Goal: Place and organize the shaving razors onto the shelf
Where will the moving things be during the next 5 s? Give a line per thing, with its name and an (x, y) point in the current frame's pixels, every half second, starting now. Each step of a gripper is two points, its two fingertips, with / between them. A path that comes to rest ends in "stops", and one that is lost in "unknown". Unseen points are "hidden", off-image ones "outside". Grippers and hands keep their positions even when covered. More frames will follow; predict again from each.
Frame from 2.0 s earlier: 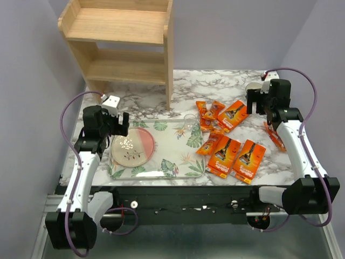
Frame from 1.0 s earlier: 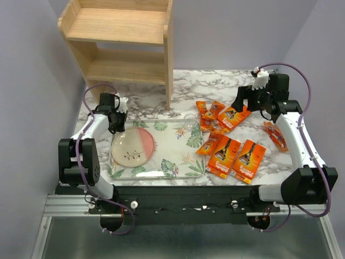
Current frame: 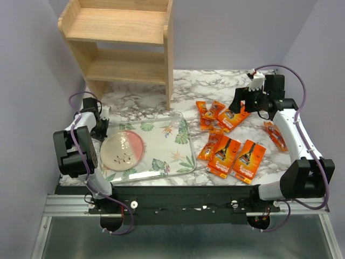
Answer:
leaf-patterned tray: (146, 149) (129, 148) (114, 145) (111, 143) stops
cream and pink plate: (122, 150) (104, 152) (90, 148) (88, 144) stops
clear glass: (176, 119) (156, 117) (142, 114) stops
wooden shelf: (123, 49) (123, 49) (123, 49) (123, 49) (123, 49) (123, 49) (127, 48) (144, 46) (173, 44) (196, 46) (204, 50)
orange razor box: (233, 116) (233, 116) (233, 116) (233, 116) (233, 116) (233, 116) (233, 116) (233, 116) (234, 116) (238, 120) (243, 125)
orange razor pouch: (214, 111) (214, 111) (214, 111) (214, 111) (214, 111) (214, 111) (214, 111) (214, 111) (215, 111) (220, 111) (224, 114)
robot's left gripper: (103, 140)/(103, 140) (84, 139)/(84, 139) (71, 132)/(71, 132) (74, 120)/(74, 120) (77, 106)/(91, 108) (69, 70)/(82, 70) (81, 59)/(86, 60) (104, 61)/(109, 62) (132, 61)/(137, 63) (152, 64)/(157, 66) (159, 69)/(164, 71)
robot's right gripper: (230, 108)/(244, 105) (229, 108)/(243, 106) (229, 109)/(243, 106) (229, 108)/(243, 106) (203, 85)/(217, 76) (168, 62)/(184, 54) (162, 56)/(178, 50) (184, 51)/(198, 50) (211, 52)/(220, 53) (232, 56)/(241, 57) (239, 70)/(248, 70)

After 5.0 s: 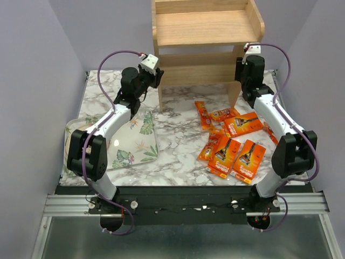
orange razor box: (223, 156) (223, 156) (223, 156) (223, 156) (224, 154) (225, 147) (227, 145) (227, 142) (230, 132) (232, 98) (232, 71)
robot's left gripper: (159, 69)/(164, 71) (163, 100)/(171, 108) (175, 136)/(179, 141) (202, 168)/(205, 169) (211, 169)/(211, 169) (216, 148)/(216, 148) (217, 149)/(217, 149) (217, 153)/(217, 153) (197, 155)/(202, 155) (185, 141)/(189, 153) (196, 115)/(201, 128)
robot's right gripper: (239, 70)/(248, 70) (236, 80)/(255, 77) (243, 114)/(263, 108) (249, 136)/(268, 133) (243, 134)/(261, 135) (224, 161)/(235, 170) (222, 147)/(228, 160) (227, 150)/(229, 155) (231, 150)/(233, 153) (237, 116)/(238, 118) (239, 81)/(239, 83)

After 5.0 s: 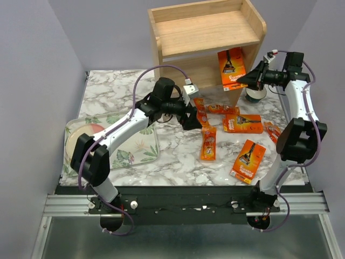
orange razor box: (248, 161) (248, 161) (248, 161) (248, 161) (248, 161) (248, 161) (248, 161) (248, 161) (248, 161) (247, 159) (235, 143)
orange razor pouch: (223, 110) (223, 110) (223, 110) (223, 110) (223, 110) (223, 110) (223, 110) (223, 110) (223, 110) (223, 110) (223, 103)
robot's left gripper: (197, 113)/(203, 126) (202, 114)/(208, 127) (203, 113)/(208, 126) (203, 114)/(209, 126) (203, 114)/(209, 126) (201, 115)/(208, 126) (209, 127)/(216, 136) (225, 168)/(229, 172) (233, 174)/(236, 175) (232, 172)/(232, 172) (226, 154)/(226, 154)
robot's right gripper: (238, 81)/(238, 83) (235, 78)/(237, 87) (234, 85)/(236, 94) (235, 88)/(235, 89) (235, 83)/(235, 84) (238, 77)/(238, 85) (268, 99)/(273, 107) (272, 125)/(280, 131) (269, 128)/(279, 130) (265, 127)/(274, 130) (247, 129)/(251, 136)

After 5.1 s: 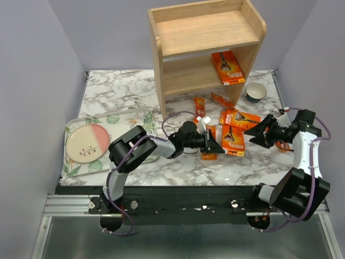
orange razor box: (233, 140) (231, 135) (229, 134) (231, 131) (233, 128) (230, 110) (223, 85) (206, 75) (202, 76) stops
orange razor pouch: (223, 101) (222, 97) (222, 96) (220, 96) stops
robot's left gripper: (224, 151)/(224, 151) (225, 145)/(225, 145) (224, 146)/(224, 146) (226, 149)/(226, 149) (216, 155)/(221, 157) (194, 154)/(196, 161) (189, 154)/(193, 164) (188, 155)/(192, 164) (189, 154)/(193, 163) (190, 152)/(195, 161) (192, 151)/(197, 160)
robot's right gripper: (245, 132)/(250, 140) (239, 147)/(242, 157) (239, 141)/(240, 151) (239, 141)/(240, 146) (243, 134)/(244, 138) (244, 116)/(245, 119) (234, 87)/(234, 90) (213, 80)/(215, 83) (211, 82)/(213, 85) (208, 80)/(213, 88) (210, 91)/(215, 99)

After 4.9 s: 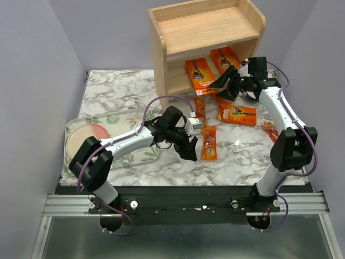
orange razor box: (201, 77) (201, 77) (199, 74) (199, 72) (201, 70) (202, 69) (202, 69) (202, 69) (202, 69) (201, 70) (198, 72)
robot's left gripper: (192, 151)/(197, 160) (191, 154)/(195, 163) (189, 154)/(194, 164) (189, 154)/(194, 163) (191, 153)/(196, 163) (191, 154)/(196, 163) (188, 151)/(192, 161) (171, 123)/(177, 132) (161, 97)/(170, 102) (149, 83)/(159, 87) (157, 84)/(159, 85)
robot's right gripper: (209, 86)/(216, 95) (206, 91)/(209, 97) (205, 90)/(205, 90) (206, 87)/(206, 87) (208, 87)/(208, 87) (207, 83)/(208, 84) (210, 81)/(213, 88) (245, 75)/(253, 79) (246, 56)/(255, 58) (246, 55)/(250, 55) (244, 64)/(247, 64)

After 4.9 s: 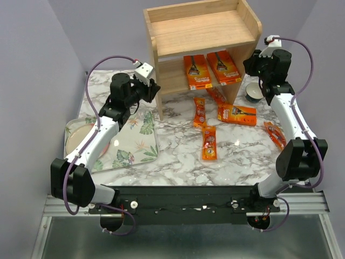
orange razor box: (237, 115) (238, 116) (238, 117) (238, 117) (238, 117) (238, 117) (238, 117) (238, 117) (233, 129) (239, 134) (240, 131)
robot's left gripper: (158, 85)/(161, 86) (156, 76)/(158, 76) (150, 101)/(159, 106) (199, 132)/(204, 135) (220, 125)/(226, 122) (217, 125)/(223, 121) (219, 125)/(220, 124) (221, 124)/(221, 124) (216, 137)/(216, 137) (219, 139)/(219, 139) (231, 144)/(231, 144)
robot's right gripper: (243, 62)/(247, 62) (243, 67)/(250, 67) (245, 82)/(258, 83) (251, 104)/(262, 109) (254, 111)/(263, 118) (255, 115)/(264, 122) (254, 120)/(264, 127) (250, 124)/(258, 132) (232, 142)/(236, 153) (234, 138)/(238, 148) (235, 137)/(237, 145)

